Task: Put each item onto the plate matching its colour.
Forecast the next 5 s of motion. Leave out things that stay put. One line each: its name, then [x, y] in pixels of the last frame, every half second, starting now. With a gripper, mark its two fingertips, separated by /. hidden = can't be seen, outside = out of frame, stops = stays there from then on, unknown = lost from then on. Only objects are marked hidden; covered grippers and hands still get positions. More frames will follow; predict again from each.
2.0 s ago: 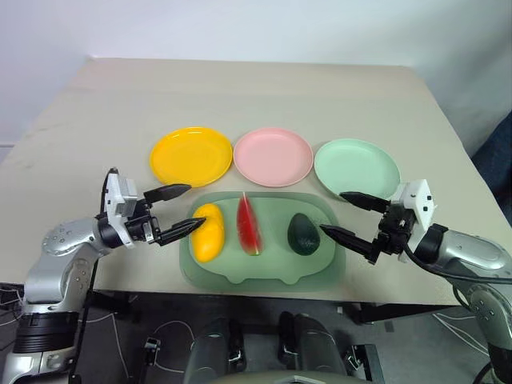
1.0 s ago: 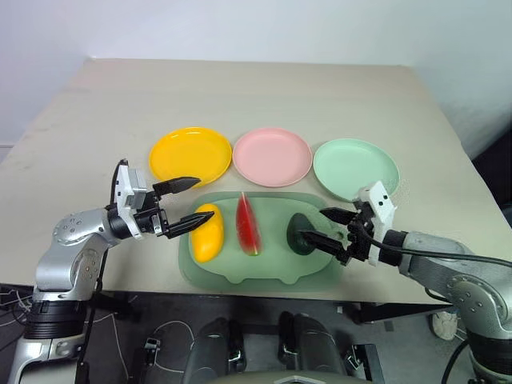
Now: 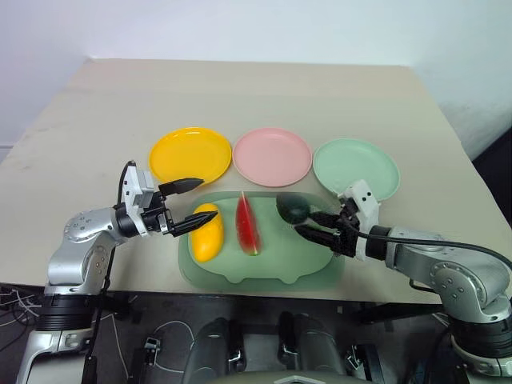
dark green avocado: [293, 208] [293, 206] [287, 205] [284, 204] [284, 204] [299, 196] [336, 179] [355, 170] [353, 167] stops
left gripper: [204, 180]/[218, 212] [196, 183]/[213, 214] [195, 182]/[212, 212] [194, 182]/[212, 212] [195, 183]/[212, 213] [195, 183]/[212, 214] [194, 184]/[211, 214] [193, 182]/[211, 212] stops
right gripper: [308, 215]/[294, 228] [341, 169]/[327, 176] [307, 179]/[292, 199] [286, 185]/[271, 209] [285, 189]/[270, 210] [299, 184]/[286, 202] [333, 168]/[319, 180] [346, 158]/[328, 166] [302, 167]/[277, 180] [257, 203]/[235, 216] [248, 215]/[230, 231]

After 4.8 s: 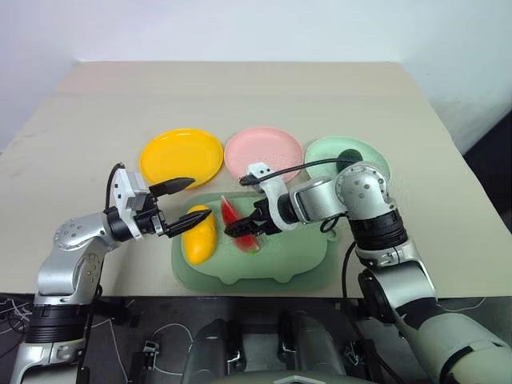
red watermelon slice: [239, 226] [247, 220] [252, 215] [257, 170] [259, 145] [257, 151] [255, 157] [255, 156] [256, 155] [257, 156] [258, 159]
left gripper: [196, 180]/[212, 210] [195, 180]/[211, 210] [195, 180]/[211, 210] [192, 180]/[210, 210] [189, 182]/[206, 213] [186, 186]/[201, 218] [183, 189]/[196, 224] [184, 198]/[199, 227] [187, 208]/[206, 226] [184, 211]/[200, 226] [186, 214]/[199, 231]
right gripper: [246, 216]/[224, 231] [252, 214]/[238, 231] [254, 208]/[244, 226] [261, 167]/[248, 180] [269, 147]/[254, 161] [274, 159]/[258, 177] [280, 170]/[262, 193] [282, 182]/[265, 210] [284, 180]/[265, 206] [286, 177]/[266, 201] [290, 176]/[269, 199]

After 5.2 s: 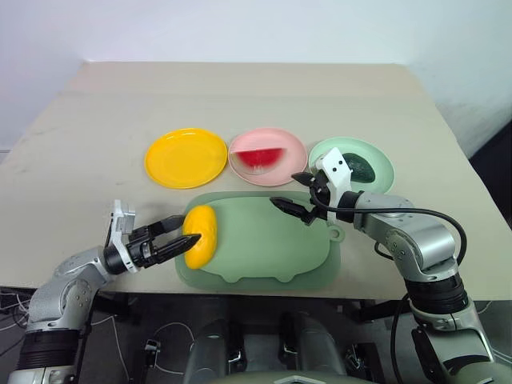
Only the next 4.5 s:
yellow mango: [200, 237] [246, 238] [251, 243] [236, 231] [237, 230] [237, 227] [226, 213] [186, 155] [190, 151] [186, 151]
left gripper: [188, 217]/[202, 235] [245, 211]/[261, 229] [250, 223]/[256, 227] [250, 207]/[268, 229] [236, 212]/[256, 234] [227, 219]/[251, 243] [216, 208]/[238, 226] [179, 156]/[200, 166] [183, 152]/[203, 159] [166, 143]/[193, 153]
right gripper: [291, 175]/[270, 198] [293, 176]/[271, 198] [294, 175]/[272, 197] [298, 175]/[274, 197] [299, 175]/[276, 196] [300, 176]/[277, 197] [298, 179]/[275, 202] [292, 182]/[273, 211] stops

